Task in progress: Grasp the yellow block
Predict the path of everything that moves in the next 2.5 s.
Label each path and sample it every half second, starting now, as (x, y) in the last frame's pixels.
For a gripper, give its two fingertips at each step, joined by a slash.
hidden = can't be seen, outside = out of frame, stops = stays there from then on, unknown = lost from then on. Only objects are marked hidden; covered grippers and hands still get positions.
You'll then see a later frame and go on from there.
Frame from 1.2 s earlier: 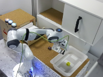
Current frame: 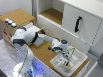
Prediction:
yellow block: (68, 64) (68, 64) hidden hidden hidden (69, 59)
gripper: (68, 61)/(62, 58) (70, 63)/(64, 59) (72, 65)/(66, 61) (72, 65)/(68, 61) (71, 64)/(69, 63) (70, 59)/(68, 57)

